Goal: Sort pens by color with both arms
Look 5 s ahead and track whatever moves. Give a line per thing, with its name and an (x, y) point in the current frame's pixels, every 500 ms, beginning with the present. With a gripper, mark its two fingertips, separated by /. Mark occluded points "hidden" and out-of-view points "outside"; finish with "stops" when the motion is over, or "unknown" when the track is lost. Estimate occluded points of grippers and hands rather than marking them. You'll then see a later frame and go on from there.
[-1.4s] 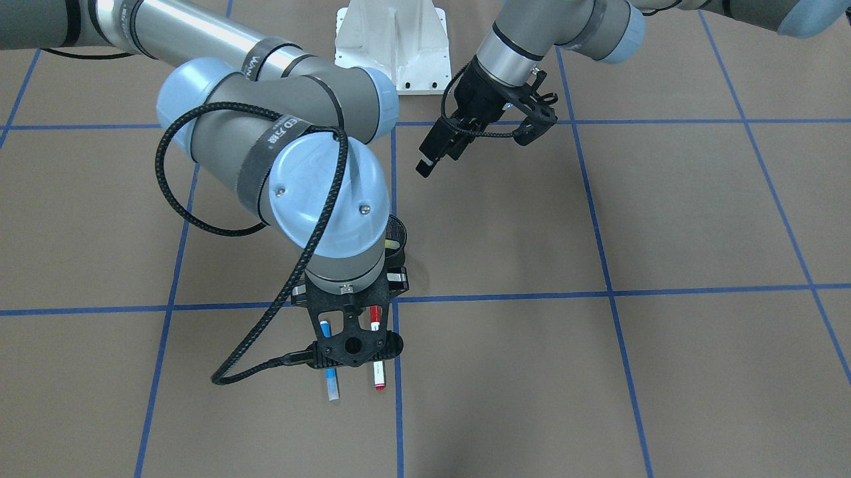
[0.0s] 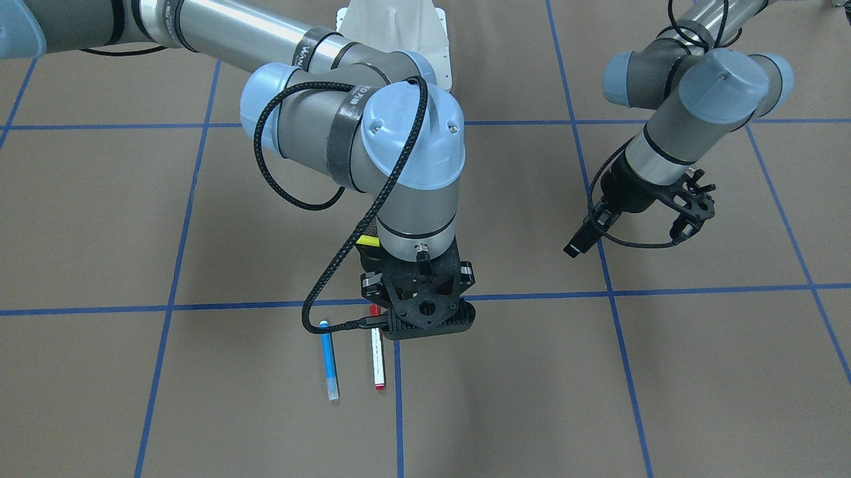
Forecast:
robot's left gripper: (591, 224)/(568, 253) (602, 230)/(579, 260) (601, 230)/(581, 262) (590, 229)/(577, 266) (583, 227)/(581, 270) (559, 224)/(572, 272) (463, 202)/(476, 249) (379, 193)/(386, 236) (363, 216)/(370, 257) (356, 219)/(361, 257) (352, 217)/(356, 251)
robot's right gripper: (424, 313)/(413, 314) (421, 327)/(409, 328) (417, 334)/(406, 335) (426, 334)/(413, 335) (439, 332)/(405, 337) (403, 313)/(356, 318) (247, 312)/(183, 309) (99, 312)/(31, 308) outside outside outside

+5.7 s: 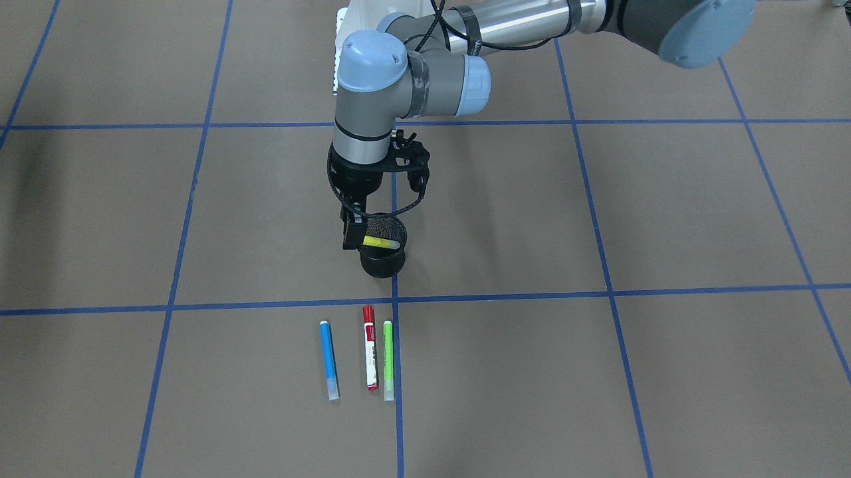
yellow marker: (375, 242) (375, 242) (375, 242) (377, 247) (381, 249) (381, 238) (377, 258) (372, 278) (386, 308) (417, 348) (434, 365)
robot's left gripper: (346, 219)/(348, 248) (350, 226)/(352, 254) (357, 235)/(359, 260) (357, 240)/(358, 257) (356, 242)/(356, 250) (351, 219)/(351, 228) (336, 211)/(334, 219) (341, 236)/(334, 242) (357, 279)/(348, 282) (398, 319)/(388, 320) (438, 329)/(428, 330)

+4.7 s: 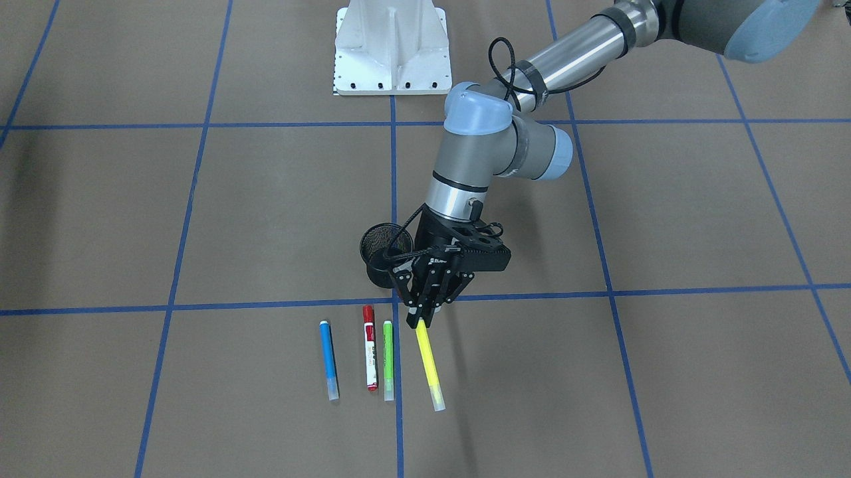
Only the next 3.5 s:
robot's left gripper: (419, 325)/(409, 326) (441, 330)/(431, 331) (460, 326)/(418, 327) (479, 305)/(427, 301) (562, 238)/(506, 233) (684, 226)/(628, 222) (778, 208)/(724, 204) (843, 177)/(792, 173)

